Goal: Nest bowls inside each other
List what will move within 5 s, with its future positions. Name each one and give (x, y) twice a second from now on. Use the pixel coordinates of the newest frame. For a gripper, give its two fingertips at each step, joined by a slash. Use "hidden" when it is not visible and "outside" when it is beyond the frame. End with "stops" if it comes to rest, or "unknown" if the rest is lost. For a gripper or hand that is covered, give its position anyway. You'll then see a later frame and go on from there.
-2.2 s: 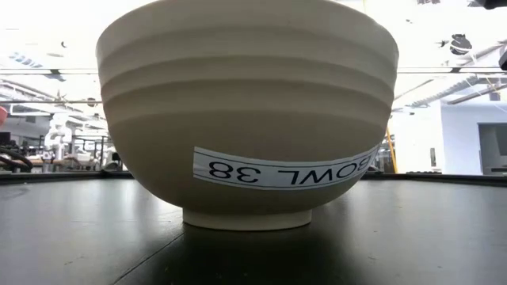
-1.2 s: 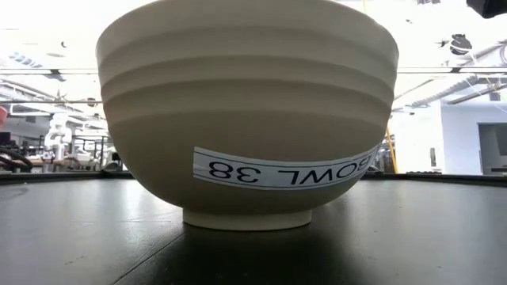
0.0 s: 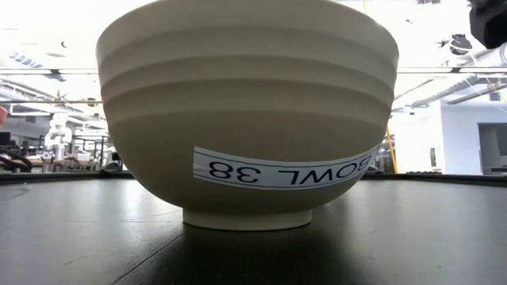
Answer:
terracotta bowl: hidden hidden hidden hidden hidden hidden (501, 75) (444, 26) (363, 10) (313, 16) hidden

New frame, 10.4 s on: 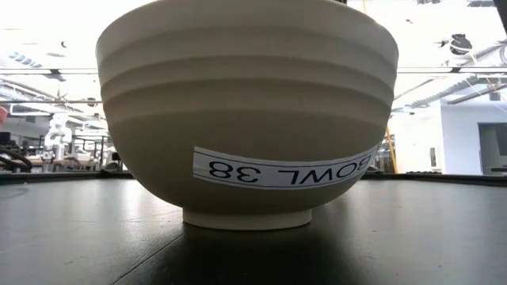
red bowl: (2, 117) (2, 117) (2, 117) (2, 117) (2, 117) (2, 117) (2, 117) (2, 117) (2, 117) (39, 64) (118, 17)
right gripper: outside outside outside outside (421, 41)/(448, 28) (423, 42)/(451, 28) (426, 45)/(456, 30) (427, 46)/(457, 30) (427, 46)/(457, 30) (430, 50)/(461, 34) (436, 45)/(467, 30)

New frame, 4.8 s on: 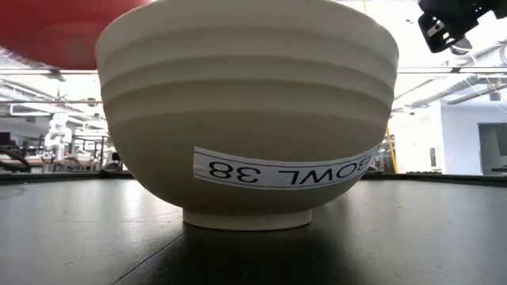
red bowl: (67, 24) (194, 8) hidden hidden hidden hidden hidden hidden hidden hidden hidden
right gripper: (433, 52)/(463, 37) (440, 34)/(471, 20) (457, 33)/(489, 20) (471, 34)/(502, 22) (471, 38)/(502, 26) (469, 41)/(500, 28) (471, 43)/(499, 32) (471, 45)/(499, 35) (471, 46)/(499, 36) (472, 52)/(499, 43) (471, 51)/(500, 41)

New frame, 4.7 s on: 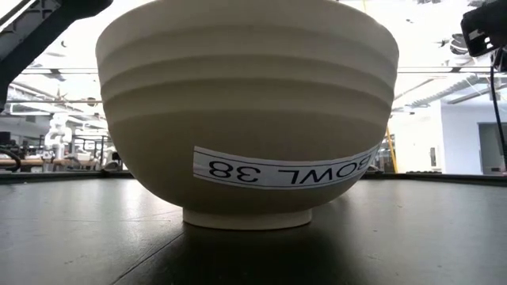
right gripper: (472, 56)/(499, 48) (471, 48)/(501, 37) (475, 41)/(503, 29) (480, 31)/(505, 21) (477, 24)/(503, 13) (475, 28)/(501, 17) (473, 32)/(500, 19) (449, 22)/(486, 27) (423, 15)/(451, 23) (420, 22)/(421, 9) outside

